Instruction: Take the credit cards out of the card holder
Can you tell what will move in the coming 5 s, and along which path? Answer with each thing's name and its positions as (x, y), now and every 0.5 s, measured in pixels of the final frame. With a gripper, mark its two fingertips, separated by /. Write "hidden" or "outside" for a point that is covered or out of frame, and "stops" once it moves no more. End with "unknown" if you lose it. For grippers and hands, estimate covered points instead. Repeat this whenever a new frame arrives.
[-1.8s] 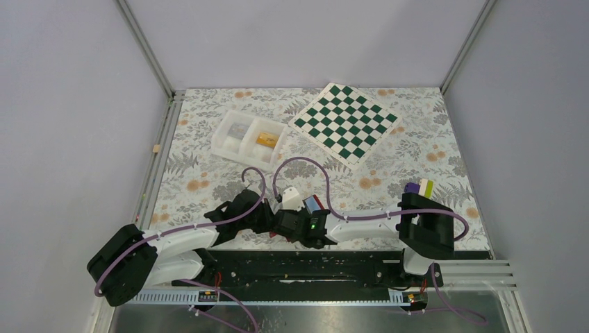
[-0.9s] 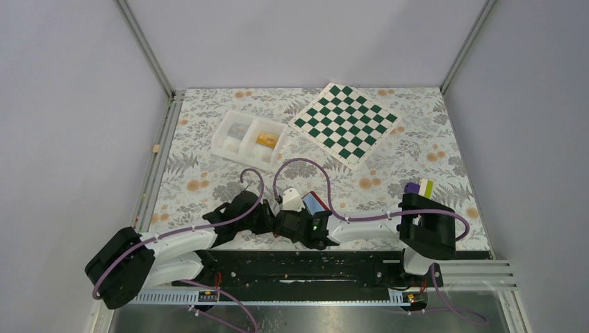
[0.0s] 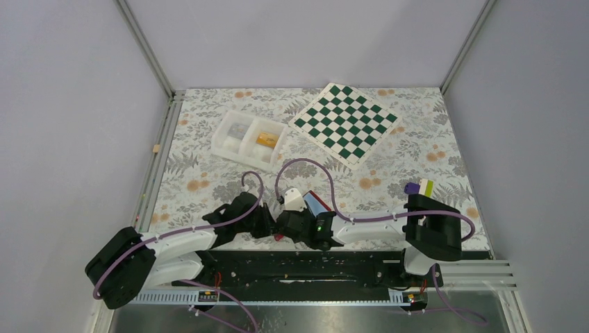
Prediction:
robot's left gripper: (281, 231)/(282, 231) (281, 231)/(281, 231) (281, 231)/(281, 231) (281, 231)/(281, 231) (280, 231)/(280, 231) (279, 232)/(279, 232) (278, 233)/(278, 233) (276, 229)/(276, 229) (278, 209)/(282, 209) (294, 218)/(298, 217) (300, 219)/(304, 218)
robot's right gripper: (294, 228)/(305, 221) (295, 229)/(310, 218) (293, 228)/(308, 216) (298, 225)/(305, 219) (298, 222)/(303, 218) (300, 220)/(302, 218) (305, 214)/(307, 212) (310, 215)/(310, 215) (314, 222)/(314, 222) (320, 220)/(331, 219) (324, 217)/(335, 216)

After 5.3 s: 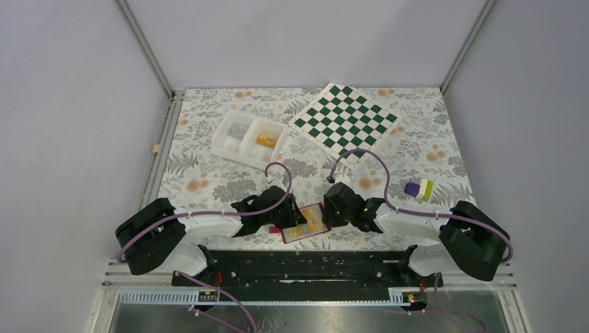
red card holder: (305, 223) (297, 223) (295, 224) (293, 224) (292, 224) (292, 224) (292, 224) (292, 224) (292, 224) (288, 224) (284, 224)
yellow credit card: (313, 220) (308, 220) (306, 222) (303, 223) (302, 223) (300, 222) (300, 222) (299, 222) (296, 223) (291, 223) (288, 224)
robot's left gripper: (301, 221)/(306, 220) (299, 221)/(304, 220) (295, 223)/(302, 221) (293, 222)/(300, 220) (291, 223)/(299, 222) (292, 223)/(298, 222) (294, 223)/(294, 223) (293, 224)/(293, 224) (289, 224)/(289, 224) (283, 224)/(283, 224) (282, 223)/(282, 223)
robot's right gripper: (323, 220)/(328, 219) (320, 221)/(321, 221) (322, 221)/(322, 221) (310, 223)/(310, 223) (309, 224)/(309, 224) (308, 223)/(308, 223) (309, 223)/(309, 223) (313, 224)/(314, 224) (314, 224)/(315, 224) (316, 224)/(318, 224) (303, 219)/(305, 219)

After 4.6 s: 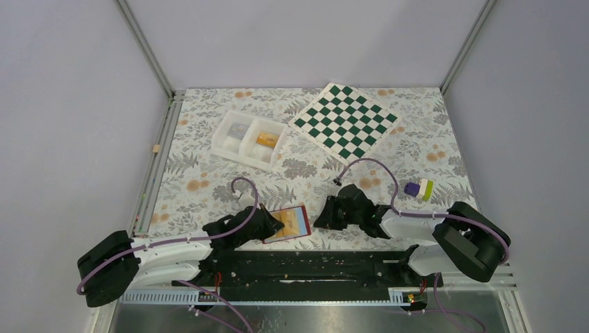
robot's right gripper: (314, 224)/(317, 224) (301, 219)/(303, 219) (299, 223)/(302, 223) (299, 219)/(310, 219) (301, 220)/(305, 220) (298, 217)/(299, 217) (300, 220)/(300, 220) (300, 219)/(300, 219) (300, 218)/(300, 218) stops

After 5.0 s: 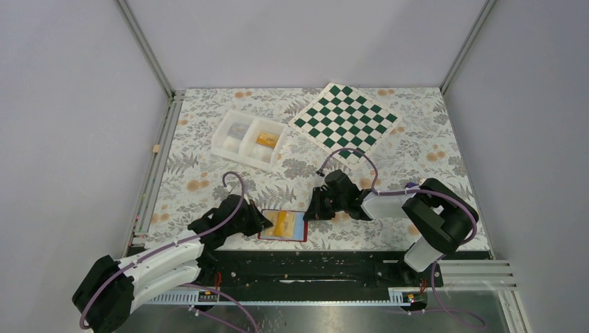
robot's left gripper: (271, 223)/(271, 223) (275, 222)/(281, 220) (279, 222)/(285, 220) (276, 216)/(283, 214) (277, 223)/(283, 220) stops
robot's right gripper: (304, 218)/(305, 218) (305, 218)/(306, 218) (302, 215)/(311, 215) (303, 207)/(316, 206) (306, 222)/(311, 222) (301, 221)/(305, 221) (299, 220)/(302, 221) (302, 218)/(305, 218) (297, 220)/(299, 220) stops

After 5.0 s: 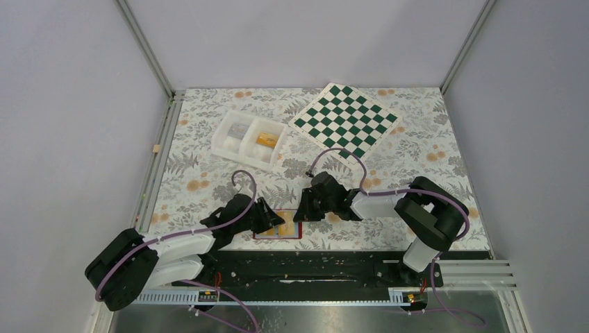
yellow credit card: (285, 224) (285, 224) (282, 224) (271, 219) (262, 211) (259, 180) (256, 139) (262, 131) (263, 128) (264, 131) (265, 134)
robot's left gripper: (280, 223)/(284, 221) (281, 222)/(281, 222) (275, 222)/(275, 222) (265, 219)/(265, 219) (257, 211)/(257, 210) (253, 179)/(253, 179) (250, 139)/(250, 139) (258, 132)/(258, 131) (260, 128)/(260, 128) (262, 132)/(262, 132) (263, 137)/(263, 137)
robot's right gripper: (294, 220)/(296, 220) (294, 219)/(296, 220) (296, 218)/(298, 219) (297, 218)/(299, 218) (302, 218)/(305, 218) (296, 210)/(315, 211) (312, 207)/(332, 206) (317, 206)/(338, 204) stops

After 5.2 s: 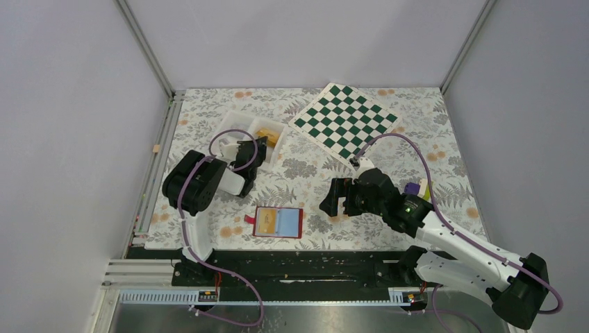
red card holder: (278, 223) (278, 223) (278, 223) (278, 223) (278, 223) (278, 223) (278, 223) (283, 222) (293, 222) (297, 221) (299, 220)
robot's left gripper: (265, 137)/(265, 137) (267, 138)/(267, 138) (267, 141)/(268, 137) (265, 142)/(267, 135) (262, 141)/(268, 133) (263, 151)/(272, 146) (250, 204)/(259, 201) (254, 217)/(262, 214) (267, 216)/(272, 214) (274, 225)/(275, 224) (277, 223)/(277, 223)
robot's right gripper: (321, 205)/(342, 203) (322, 203)/(344, 201) (322, 202)/(344, 200) (321, 201)/(343, 199) (320, 201)/(342, 199) (310, 202)/(324, 203) (286, 217)/(291, 218) (296, 219)/(299, 219) (305, 216)/(310, 216) (293, 221)/(297, 221) (291, 221)/(296, 222)

